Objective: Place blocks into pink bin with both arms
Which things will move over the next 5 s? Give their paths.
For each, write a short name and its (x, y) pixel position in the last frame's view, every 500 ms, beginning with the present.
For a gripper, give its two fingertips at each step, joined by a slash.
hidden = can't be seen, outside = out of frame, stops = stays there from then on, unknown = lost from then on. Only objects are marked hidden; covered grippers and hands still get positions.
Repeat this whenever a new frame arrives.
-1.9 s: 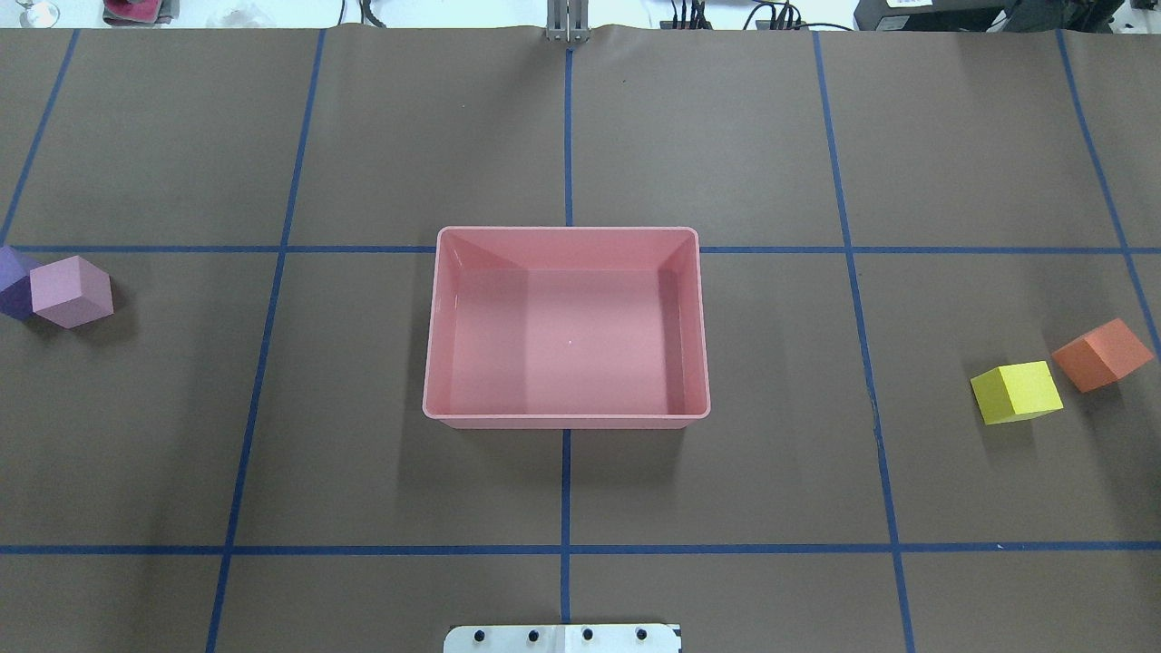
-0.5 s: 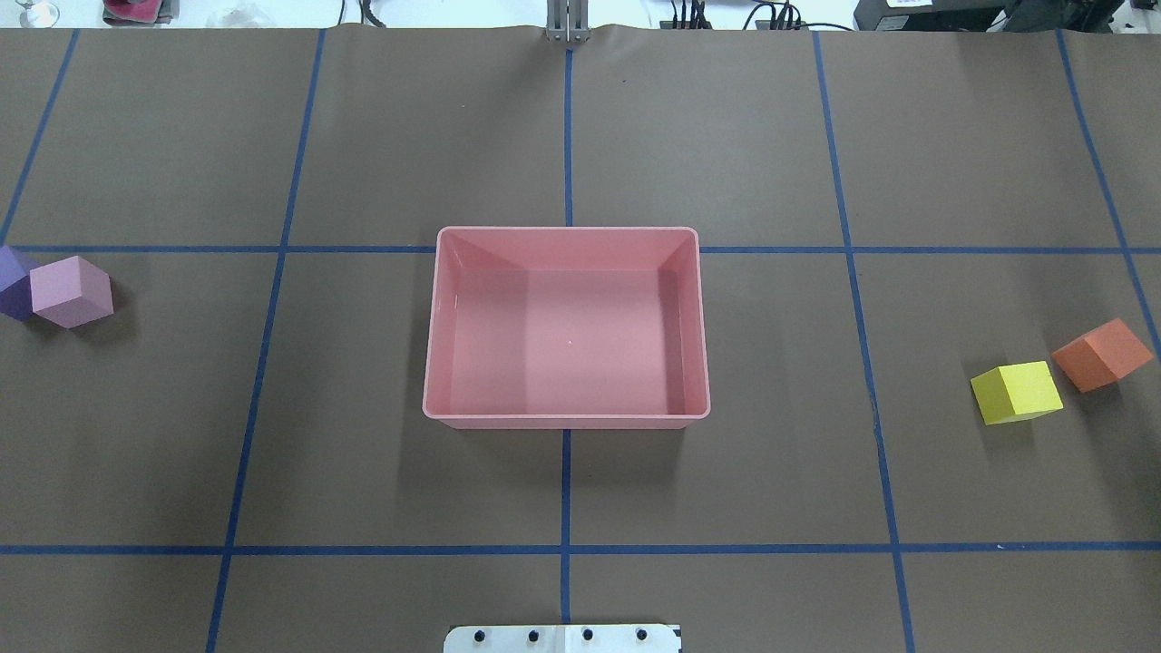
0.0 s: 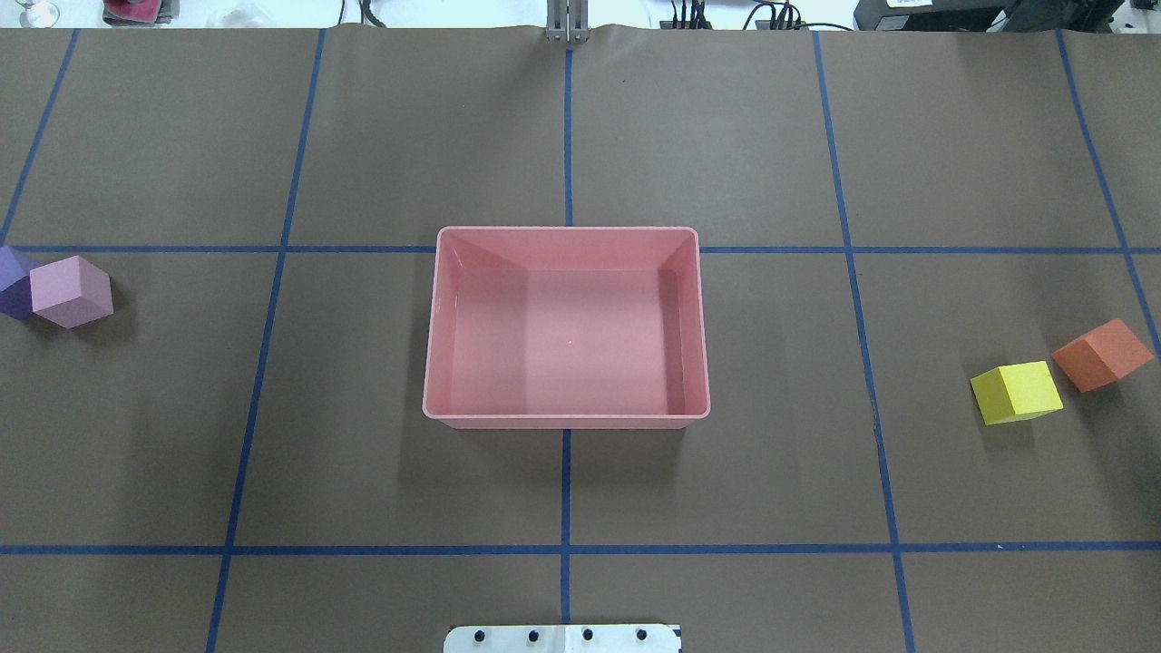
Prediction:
light pink block: (71, 292) (71, 292) (71, 292) (71, 292) (71, 292) (69, 283) (68, 275) (72, 262) (139, 198) (220, 172) (318, 191)
robot's left gripper: outside outside/(61, 268) (7, 301)/(78, 289) (19, 305)/(88, 293) (30, 311)/(98, 299) (38, 301)/(105, 291) (52, 299)/(101, 291) (50, 266)/(96, 258) (100, 191)/(149, 179) (235, 172)/(284, 151) (327, 194)/(376, 170)
robot's right gripper: outside outside outside outside outside outside outside outside outside (1090, 282)/(1150, 281) (1039, 334)/(1100, 327)

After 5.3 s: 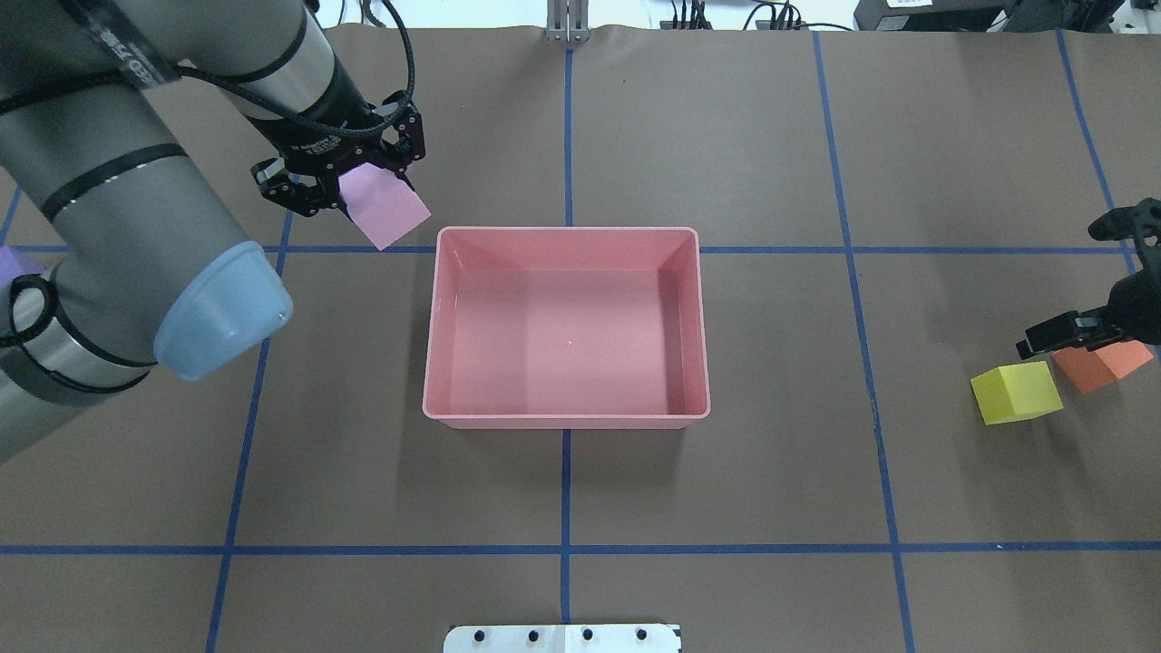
light pink block: (383, 203) (446, 247) (521, 292) (578, 309) (585, 316) (592, 328) (624, 332) stops
yellow block: (1016, 392) (1016, 392) (1016, 392) (1016, 392) (1016, 392) (1017, 386) (1010, 354) (938, 292) (864, 248) (782, 252) (694, 290)
robot's left gripper: (379, 227)/(427, 202) (428, 261)/(474, 234) (500, 300)/(544, 273) (553, 310)/(593, 283) (560, 316)/(599, 290) (549, 320)/(616, 277) (535, 294)/(609, 256) (393, 209)/(476, 198) (149, 173)/(229, 183) (1, 160)/(62, 193) outside/(3, 218)
robot's right gripper: (1014, 357)/(1075, 348) (998, 374)/(1060, 364) (994, 382)/(1055, 372) (991, 390)/(1052, 379) (990, 393)/(1043, 383) (992, 389)/(1033, 382) (994, 355)/(1038, 351) (918, 276)/(966, 274) (835, 240)/(888, 237) (750, 247)/(804, 241) (663, 287)/(716, 282)

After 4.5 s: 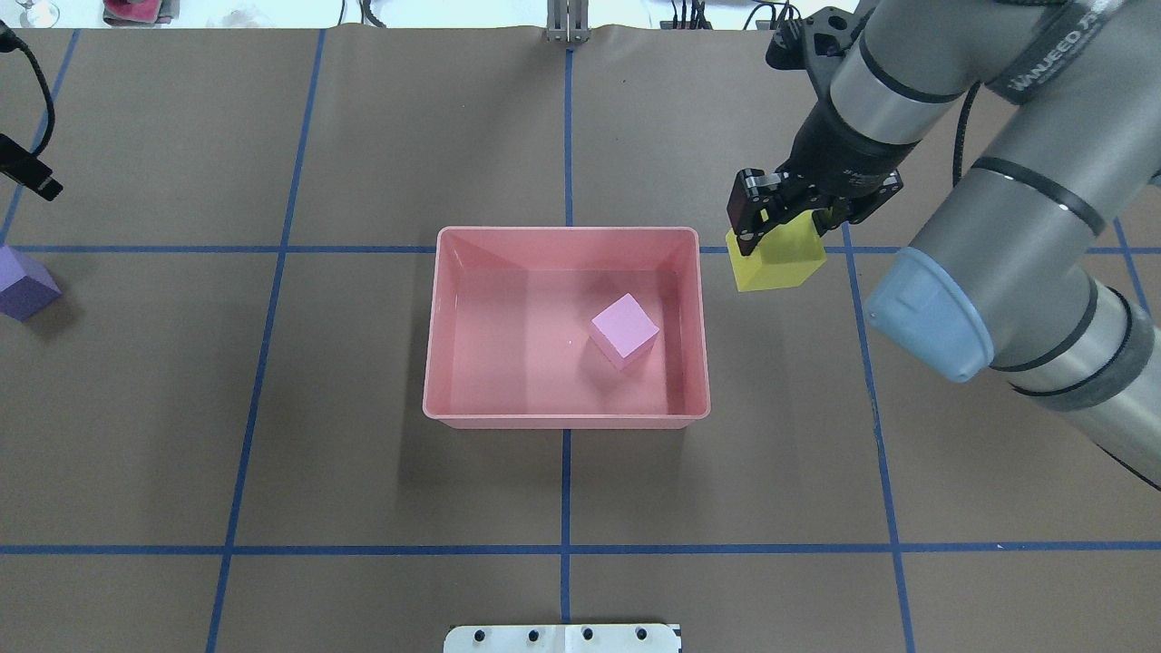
yellow block: (776, 252) (688, 293) (652, 323) (632, 333) (615, 341) (584, 349) (519, 366) (506, 371) stops
robot's left gripper: outside/(55, 194) outside/(1, 220) outside outside outside outside outside outside/(18, 285) outside/(26, 291) outside/(37, 297) outside/(39, 302)
robot's right gripper: (744, 249)/(798, 244) (658, 290)/(711, 285) (618, 328)/(667, 323) (610, 340)/(658, 334) (588, 336)/(636, 330) (547, 344)/(597, 340) (510, 332)/(577, 331) (502, 329)/(577, 330) (502, 329)/(577, 330) (505, 317)/(581, 319) (616, 263)/(694, 267)

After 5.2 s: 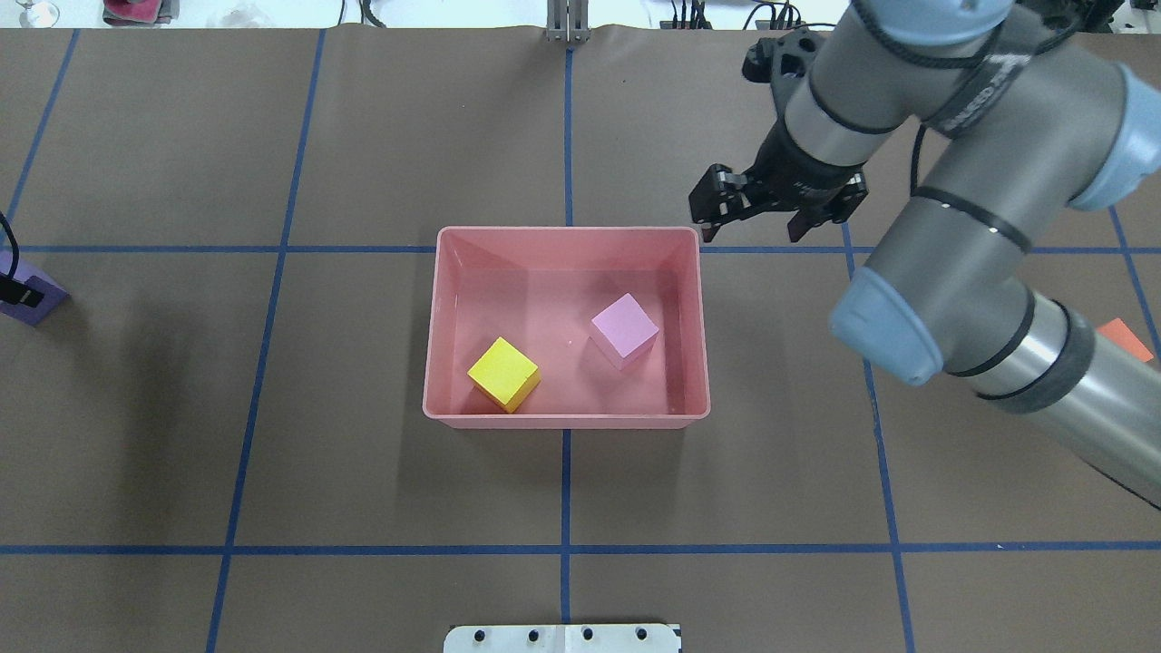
purple block: (27, 290) (42, 278) (56, 243) (89, 185) (229, 152) (371, 191) (395, 198) (426, 222) (489, 258) (544, 290) (581, 330)
orange block: (1101, 355) (1101, 355) (1101, 355) (1101, 355) (1101, 355) (1101, 355) (1101, 355) (1101, 355) (1101, 355) (1100, 355) (1095, 327)
robot's left gripper: outside/(41, 301) (22, 271)/(54, 284) (42, 239)/(77, 249) (67, 171)/(115, 178) (203, 151)/(259, 148) (350, 196)/(410, 187) (372, 202)/(433, 192) (401, 222)/(462, 212) (465, 270)/(523, 261) (508, 271)/(575, 257) (501, 264)/(585, 247)
robot's right gripper: (699, 238)/(778, 238) (874, 206)/(952, 191) (1042, 230)/(1114, 201) (1102, 266)/outside (1103, 292)/(1157, 264) (1099, 326)/(1151, 298) (1082, 345)/(1133, 318) (1082, 360)/(1133, 333) (1081, 364)/(1132, 338) (1077, 360)/(1121, 337) (1073, 336)/(1107, 318)

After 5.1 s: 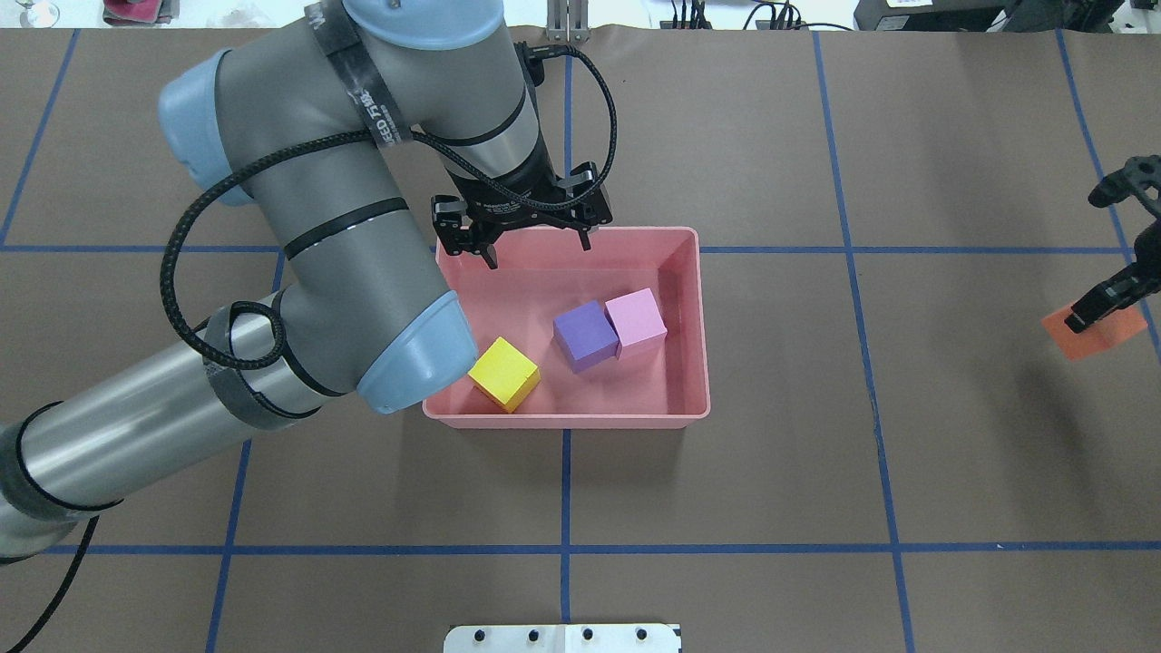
orange block: (1094, 323) (1051, 248) (914, 286) (770, 332) (659, 368) (640, 376) (621, 383) stops
robot's left gripper: (499, 260)/(583, 244) (418, 222)/(503, 217) (206, 176)/(286, 195) (126, 168)/(204, 191) (106, 170)/(183, 193) (103, 171)/(179, 193) (102, 171)/(179, 193) (94, 170)/(172, 191) (46, 188)/(127, 206) outside outside
robot's right gripper: (1073, 328)/(1107, 310) (1028, 246)/(1069, 230) (857, 248)/(907, 243) (687, 324)/(740, 324) (624, 358)/(676, 359) (610, 333)/(661, 335) (601, 322)/(672, 325) (646, 284)/(726, 289) (855, 190)/(942, 183) (1158, 182)/outside outside

